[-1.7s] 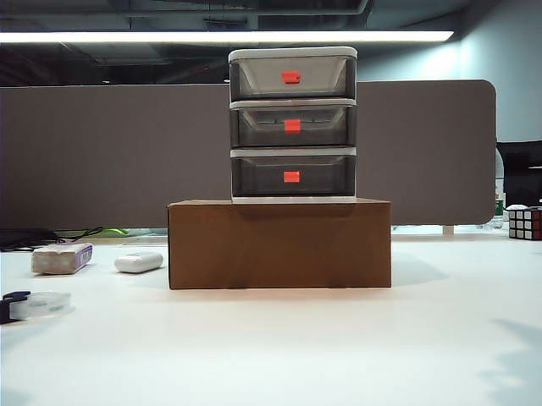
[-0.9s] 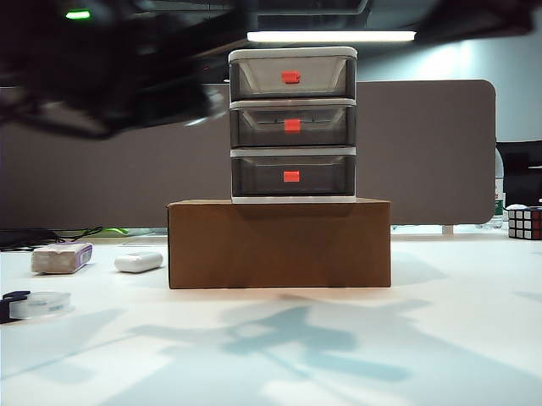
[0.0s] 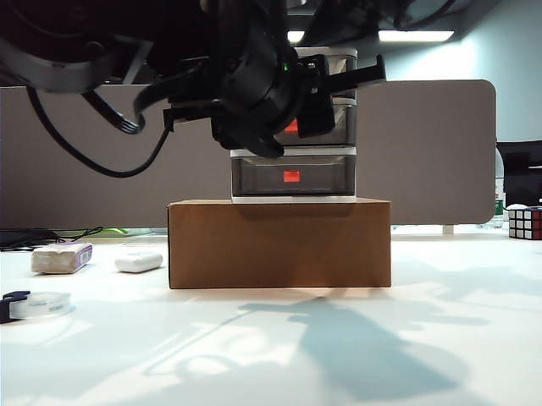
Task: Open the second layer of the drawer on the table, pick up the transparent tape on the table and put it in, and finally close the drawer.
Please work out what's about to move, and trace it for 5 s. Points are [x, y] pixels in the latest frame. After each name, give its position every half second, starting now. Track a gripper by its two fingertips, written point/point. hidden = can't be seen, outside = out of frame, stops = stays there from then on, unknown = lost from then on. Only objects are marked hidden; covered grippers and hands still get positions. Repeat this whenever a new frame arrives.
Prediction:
white three-drawer cabinet: [293, 126] [293, 126] [294, 126] [285, 125] [283, 125] stops
robot's left gripper: [281, 126]/[305, 122] [278, 128]/[301, 125] [294, 128]/[298, 127] [330, 106]/[334, 106] [325, 90]/[329, 90] [319, 75]/[323, 75] [281, 98]/[307, 96] [291, 101]/[316, 98] [257, 117]/[285, 114] [250, 117]/[279, 115] [241, 121]/[269, 121]
robot's right gripper: [297, 41]/[297, 41] [296, 48]/[296, 48] [296, 49]/[296, 49] [299, 55]/[299, 55] [294, 53]/[294, 53] [299, 51]/[299, 51] [318, 6]/[318, 6] [285, 27]/[285, 27] [232, 39]/[232, 39] [237, 46]/[237, 46] [238, 54]/[238, 54]

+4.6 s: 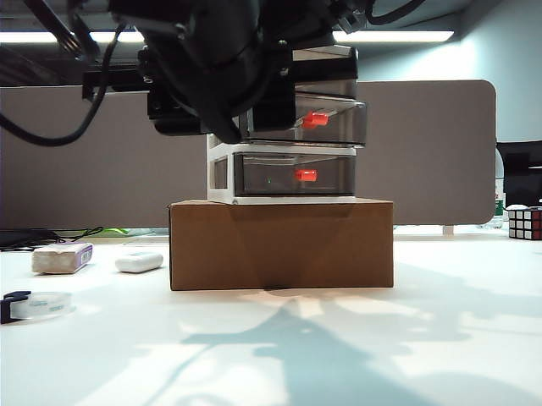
second translucent drawer with red handle: [295, 122] [289, 123] [282, 125] [270, 127] [265, 128] [265, 128] [265, 128] [266, 128] [268, 128] [271, 128] [280, 127]
white three-drawer cabinet: [282, 125] [278, 126] [274, 127] [267, 129] [264, 129] [264, 129] [264, 129] [266, 129] [267, 129] [269, 129] [273, 129]
robot's left gripper: [248, 118]/[277, 117] [240, 122]/[269, 121] [296, 119]/[326, 118] [281, 125]/[310, 125] [257, 133]/[306, 131] [248, 129]/[286, 124] [251, 131]/[283, 126] [263, 129]/[281, 126] [264, 129]/[275, 127] [269, 127]/[272, 127] [278, 126]/[281, 125]
robot's right gripper: [239, 48]/[239, 48] [236, 54]/[236, 54] [244, 52]/[244, 52] [261, 21]/[261, 21] outside outside outside outside [290, 43]/[290, 43] [288, 67]/[288, 67] [305, 78]/[305, 78]

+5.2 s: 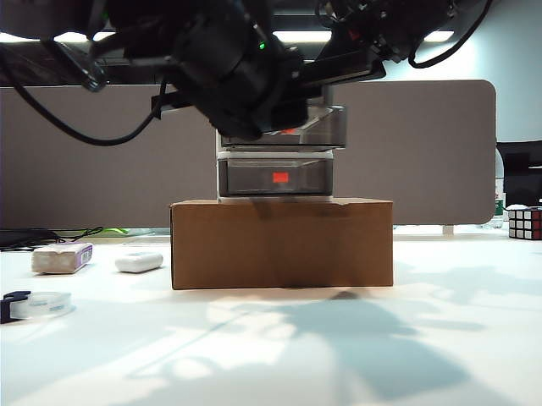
transparent tape with black dispenser: [36, 306] [36, 306] [36, 306] [36, 306] [36, 306] [36, 306] [37, 307] [39, 308] [96, 211] [251, 29] [297, 91]
second translucent drawer with red handle: [283, 127] [296, 124] stops
robot's left gripper: [288, 123]/[291, 122] [306, 118]/[310, 118] [269, 88]/[317, 87] [103, 93]/[138, 100] [42, 189]/[68, 184] [14, 272]/[54, 283] [5, 293]/[31, 316] [47, 309]/[63, 321] [82, 168]/[96, 172] [288, 29]/[305, 29] [299, 76]/[321, 78]
robot's right gripper: [302, 78]/[302, 78] [301, 76]/[301, 76] [300, 76]/[300, 76] [302, 57]/[302, 57] [317, 11]/[317, 11] outside [344, 4]/[344, 4] [349, 3]/[349, 3] outside outside outside

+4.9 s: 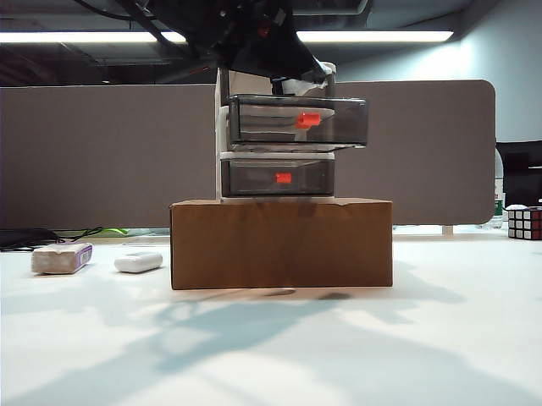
transparent tape with black dispenser: [298, 85] [290, 117] [282, 131] [280, 134] [277, 135] [270, 138] [266, 141] stops
second translucent drawer with red handle: [297, 124] [297, 124] [297, 124] [297, 124] [293, 125] [285, 129] [278, 133] stops
robot's left gripper: [300, 76]/[319, 78] [295, 77]/[326, 78] [264, 34]/[271, 28] [278, 86]/[279, 85] [273, 127]/[274, 127] [269, 118]/[271, 118] [261, 136]/[263, 136] [181, 16]/[183, 16] [1, 24]/[2, 23] outside outside/[2, 119]
robot's right gripper: outside outside outside [290, 5]/[290, 5] [277, 55]/[277, 55] [283, 66]/[283, 66] [283, 67]/[283, 67] outside outside outside [537, 139]/[537, 139]

